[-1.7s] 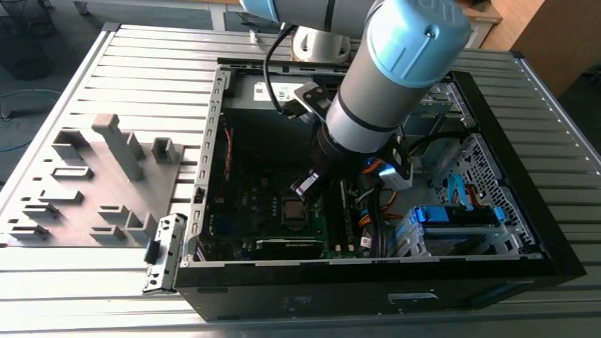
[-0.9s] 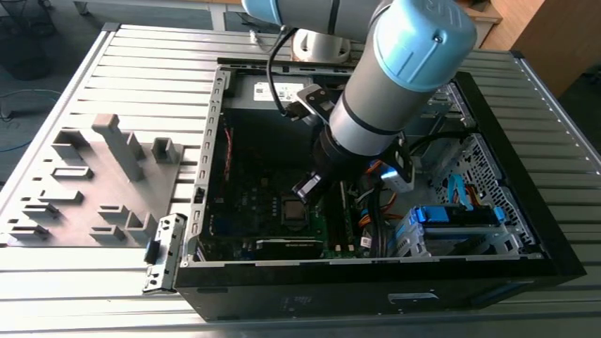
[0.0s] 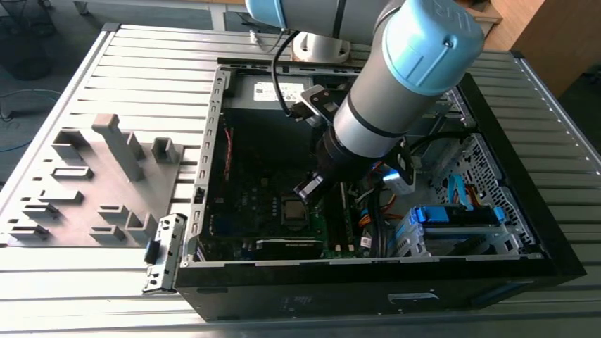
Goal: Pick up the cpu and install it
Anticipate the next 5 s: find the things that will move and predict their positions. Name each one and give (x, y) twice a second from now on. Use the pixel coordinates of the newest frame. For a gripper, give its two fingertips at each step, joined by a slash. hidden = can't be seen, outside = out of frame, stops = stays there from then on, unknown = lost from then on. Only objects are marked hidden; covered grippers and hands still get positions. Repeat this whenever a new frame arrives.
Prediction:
gripper: (313, 202)/(313, 202) (313, 204)/(313, 204) (313, 205)/(313, 206) (313, 207)/(313, 207) (313, 208)/(313, 208) (313, 209)/(313, 210) (314, 210)/(314, 211) (314, 212)/(314, 212) (314, 214)/(314, 215) stops

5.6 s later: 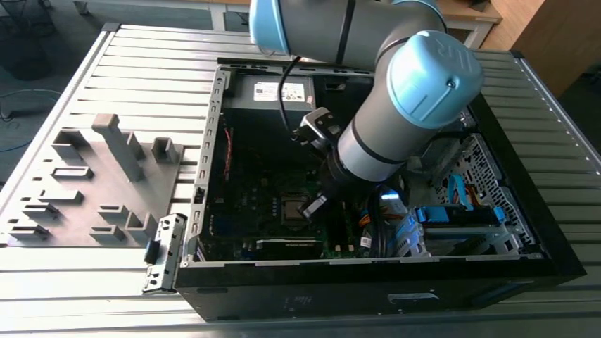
gripper: (317, 217)/(316, 217) (317, 217)/(317, 217) (317, 217)/(317, 217) (317, 216)/(317, 216) (318, 212)/(318, 212) (319, 208)/(319, 209) (319, 206)/(319, 206) (320, 204)/(319, 204) (311, 204)/(311, 204) (307, 203)/(307, 204) (308, 198)/(307, 198)

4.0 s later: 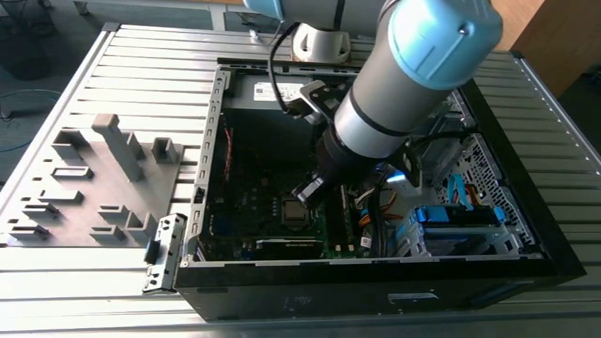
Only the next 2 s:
gripper: (311, 204)/(311, 204) (307, 203)/(307, 204) (308, 198)/(307, 198) (308, 191)/(308, 191) (306, 190)/(306, 191)

